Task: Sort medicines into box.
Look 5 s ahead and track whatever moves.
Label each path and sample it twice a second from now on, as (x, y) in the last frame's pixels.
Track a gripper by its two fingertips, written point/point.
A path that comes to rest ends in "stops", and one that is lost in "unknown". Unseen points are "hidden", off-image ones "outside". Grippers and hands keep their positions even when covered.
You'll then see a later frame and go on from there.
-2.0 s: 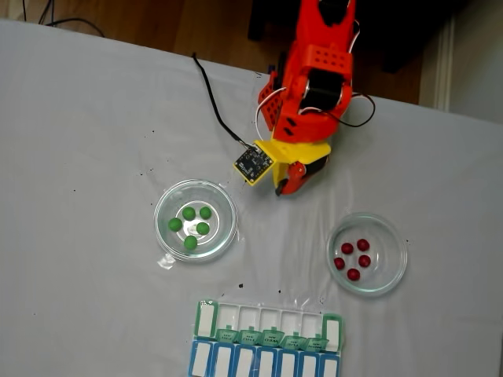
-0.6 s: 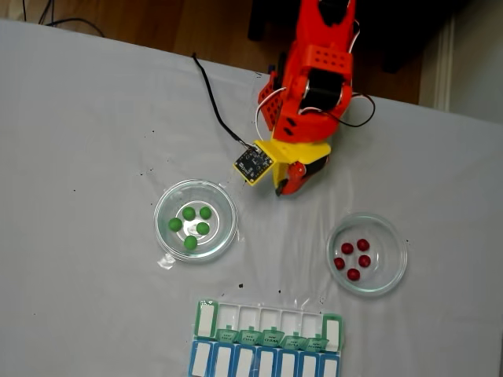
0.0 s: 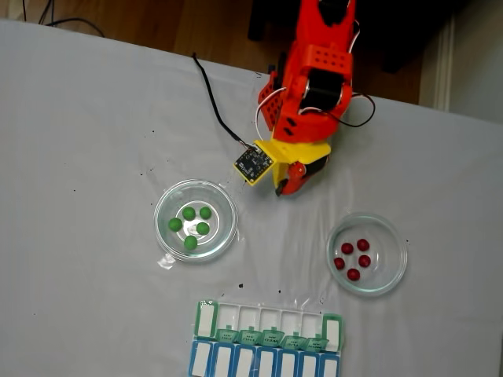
yellow and red robot gripper: (276, 189)/(278, 195) (283, 191)/(286, 197) (306, 190)/(309, 196) (328, 229)/(328, 237) (354, 238)/(355, 246) (366, 239)/(369, 246) (366, 244)/(370, 253) (365, 245)/(370, 259) (361, 247)/(366, 263) stops

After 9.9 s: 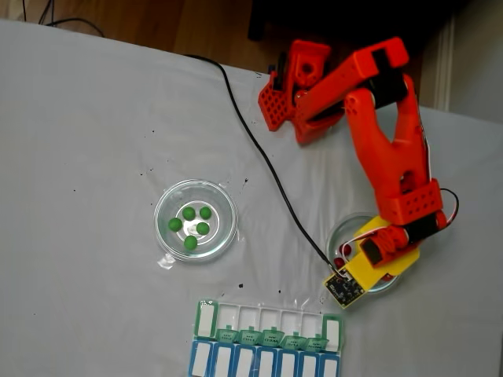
red pill: hidden hidden hidden hidden (378, 265) (351, 278) (314, 299) hidden (314, 332) stops
yellow and red robot gripper: (360, 253)/(365, 266) (361, 253)/(367, 267) (362, 254)/(368, 267) (365, 255)/(370, 269) (374, 259)/(379, 274) (349, 272)/(353, 288) (314, 293)/(314, 308) (313, 306)/(314, 320) (313, 326)/(314, 342) stops

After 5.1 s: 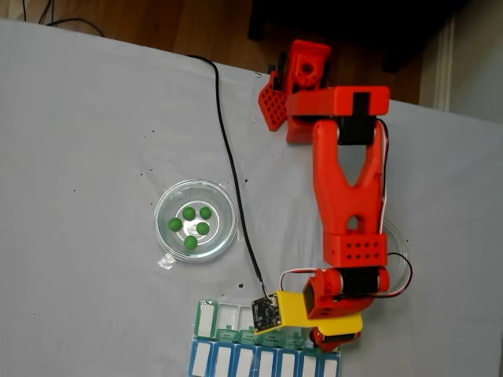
red pill: (315, 335) hidden (311, 321) stops
yellow and red robot gripper: (314, 328)/(315, 344) (316, 327)/(321, 352) (322, 304)/(326, 323) (357, 262)/(362, 280) (372, 233)/(378, 248) stops

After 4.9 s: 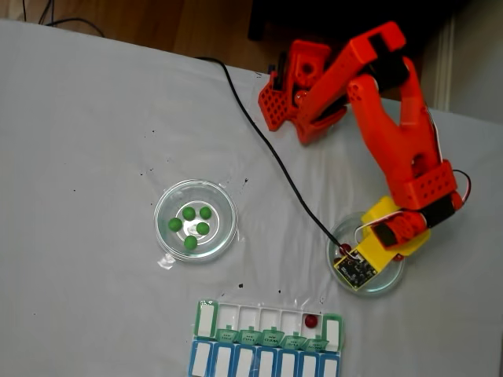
red pill: hidden hidden (372, 240) (371, 241) (371, 241) (372, 243) (376, 240) (347, 239) (347, 237) (347, 236) hidden
yellow and red robot gripper: (369, 234)/(376, 249) (369, 233)/(376, 248) (367, 233)/(374, 248) (366, 234)/(373, 248) (366, 235)/(373, 248) (365, 236)/(373, 249) (368, 234)/(373, 247) (367, 232)/(373, 249) (366, 230)/(369, 257) (348, 226)/(354, 252) (342, 231)/(349, 250)

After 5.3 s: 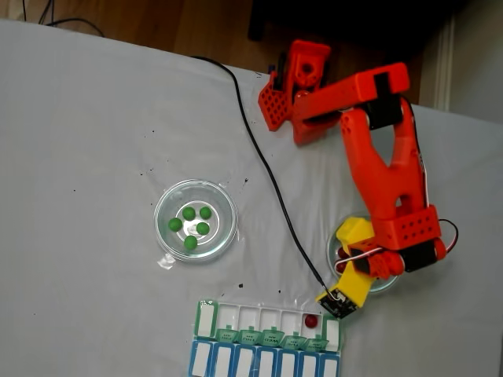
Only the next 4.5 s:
yellow and red robot gripper: (338, 234)/(347, 248) (340, 232)/(348, 245) (340, 232)/(348, 245) (340, 232)/(347, 245) (344, 230)/(351, 243) (351, 231)/(357, 244) (348, 254)/(351, 269) (301, 290)/(302, 304) (290, 303)/(290, 318) (289, 306)/(289, 322)

